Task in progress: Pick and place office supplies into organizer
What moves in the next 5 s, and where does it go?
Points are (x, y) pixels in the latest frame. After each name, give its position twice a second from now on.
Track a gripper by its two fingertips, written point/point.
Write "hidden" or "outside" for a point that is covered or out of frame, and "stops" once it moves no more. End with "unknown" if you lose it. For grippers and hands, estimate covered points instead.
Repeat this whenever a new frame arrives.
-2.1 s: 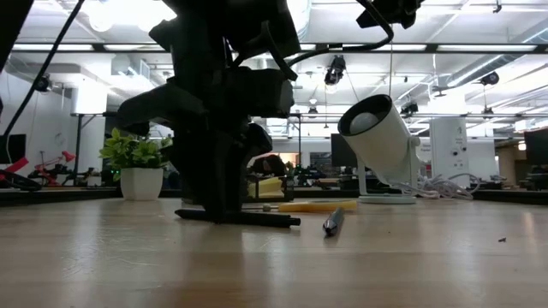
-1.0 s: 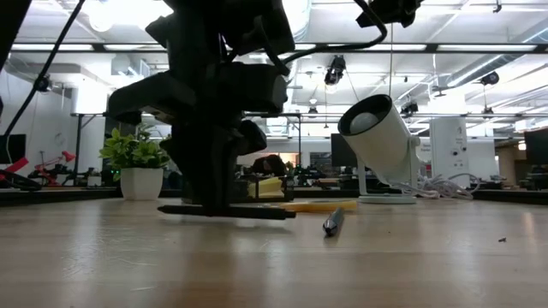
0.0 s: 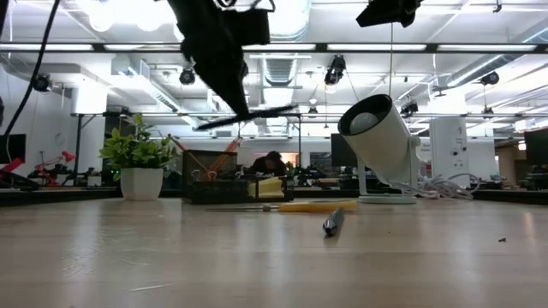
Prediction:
black pen: (247, 117) (254, 96) (253, 88) (241, 98) (231, 100) (223, 106) (218, 116) (212, 129) (212, 135) (213, 145) (213, 148)
robot's left gripper: (246, 118)/(245, 118) (256, 83)/(256, 83) (255, 84)/(255, 84) (241, 94)/(242, 93) (231, 93)/(231, 93) (224, 101)/(224, 101) (219, 114)/(219, 114) (213, 126)/(214, 126) (213, 133)/(213, 133) (214, 144)/(214, 144) (215, 148)/(215, 148)

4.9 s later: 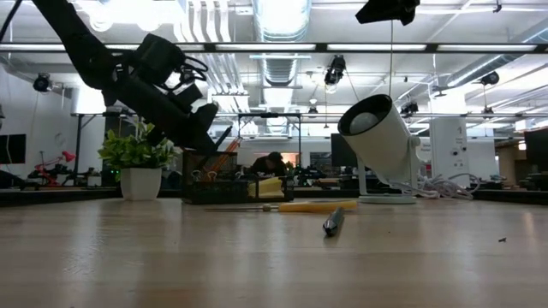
black pen: (213, 148) (214, 149) (215, 156) (218, 165) stops
robot's left gripper: (215, 148)/(215, 148) (215, 148)/(216, 148) (213, 148)/(220, 146) (228, 123)/(238, 118) (248, 94)/(256, 88) (282, 87)/(289, 78) (321, 111)/(328, 100) (329, 145)/(336, 135) (325, 184)/(335, 179) (325, 206)/(334, 205) (322, 204)/(332, 205)

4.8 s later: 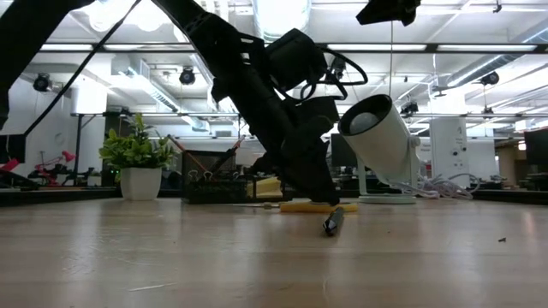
yellow-handled scissors: (290, 207) (292, 207) (290, 207) (290, 207) (291, 207) (292, 207) (291, 206) (288, 198) (285, 161) (283, 123) (276, 94)
robot's left gripper: (323, 206)/(332, 206) (327, 198)/(337, 198) (333, 189)/(344, 188) (321, 192)/(333, 193) (320, 193)/(332, 194) (321, 211)/(333, 213) (326, 212)/(329, 212) (326, 193)/(330, 193) (323, 165)/(326, 164) (306, 125)/(309, 124) (283, 81)/(287, 80)

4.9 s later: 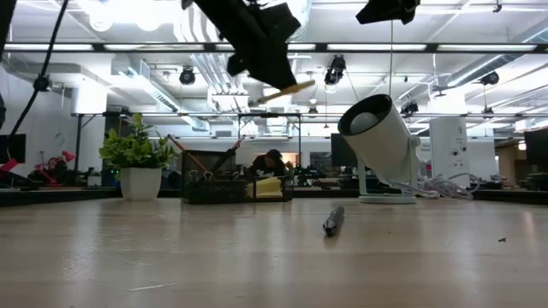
yellow-handled scissors: (281, 93) (255, 98) (230, 102) (224, 112) (218, 122) (215, 131) (217, 140) (215, 148) (213, 151) (214, 153) (217, 155)
robot's left gripper: (290, 89)/(293, 88) (261, 76)/(264, 75) (243, 78)/(247, 78) (232, 89)/(237, 89) (229, 96)/(233, 96) (223, 108)/(227, 108) (227, 121)/(231, 121) (223, 129)/(227, 129) (221, 132)/(226, 132) (219, 131)/(228, 132) (222, 130)/(235, 130)

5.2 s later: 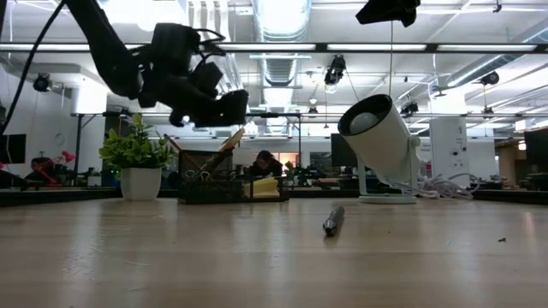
robot's left gripper: (230, 123)/(243, 121) (266, 86)/(277, 81) (285, 58)/(296, 49) (298, 21)/(308, 4) outside outside outside outside outside outside outside
robot's right gripper: (355, 20)/(357, 22) (356, 20)/(357, 22) (356, 20)/(357, 22) (355, 13)/(355, 17) outside/(345, 3) outside outside (352, 80)/(311, 85) (351, 139)/(312, 140) (351, 201)/(315, 200) (354, 226)/(329, 225)

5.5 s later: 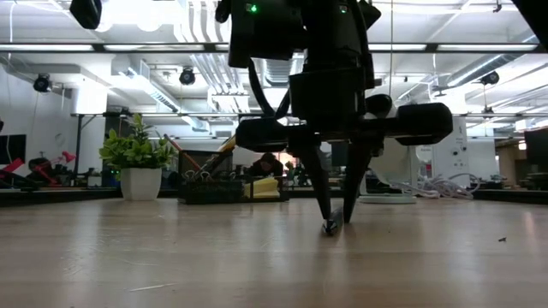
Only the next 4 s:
gray pen: (334, 221) (292, 163) (250, 105) hidden hidden hidden hidden hidden hidden
robot's right gripper: (344, 230)/(330, 229) (335, 225)/(333, 225) (287, 144)/(287, 144) (211, 24)/(211, 24) outside outside stops

